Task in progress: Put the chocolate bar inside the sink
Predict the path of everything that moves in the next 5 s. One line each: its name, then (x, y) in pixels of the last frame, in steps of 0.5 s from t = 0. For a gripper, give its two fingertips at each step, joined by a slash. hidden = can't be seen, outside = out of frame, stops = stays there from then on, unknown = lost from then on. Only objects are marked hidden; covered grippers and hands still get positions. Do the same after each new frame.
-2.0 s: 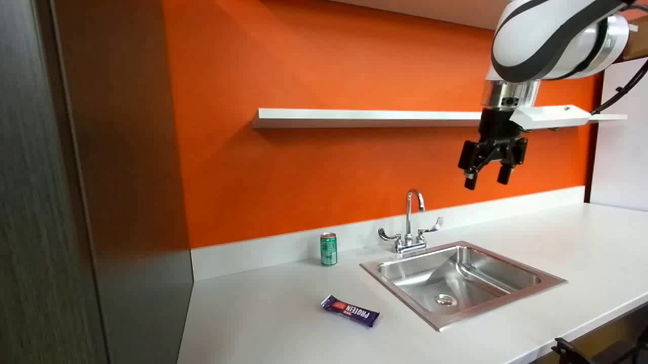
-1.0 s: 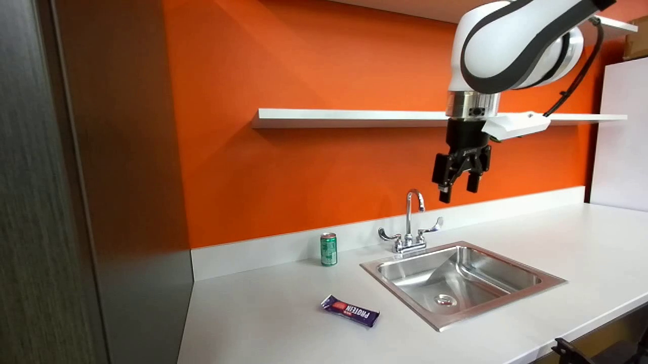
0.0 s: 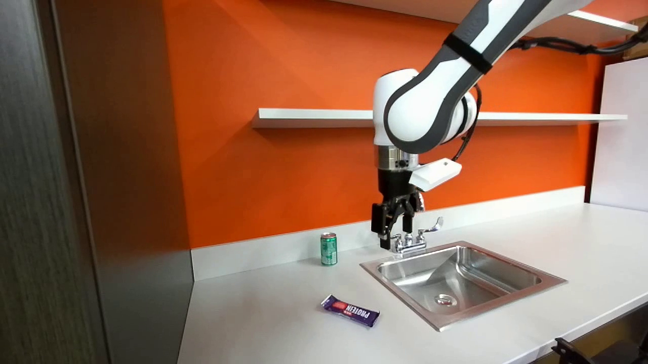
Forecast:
gripper: (405, 231)/(387, 247) (382, 251)/(364, 267) (371, 277)/(353, 294) (362, 292)/(343, 310) (356, 295)/(337, 313) (357, 296)/(339, 313) (360, 298)/(342, 315) (361, 297)/(343, 315) (362, 299)/(344, 316) (358, 309)/(349, 318) (355, 307)/(349, 313)

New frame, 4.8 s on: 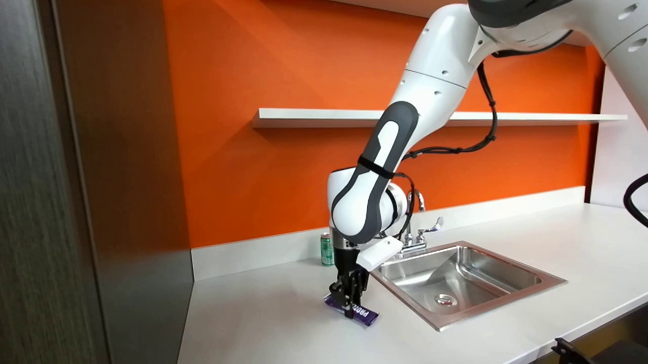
purple protein chocolate bar: (351, 309) (348, 292) (361, 272) (390, 257) (415, 253) (424, 264) (426, 282) (428, 295) (431, 300) stops
gripper: (356, 309)/(350, 315) (351, 292)/(345, 298) (358, 270)/(352, 274) (394, 258)/(387, 260) (423, 253)/(415, 255) (427, 265)/(419, 267) (428, 285)/(420, 287) (433, 297)/(425, 299) (440, 305)/(432, 307) (445, 303)/(430, 306) (446, 285)/(421, 289)

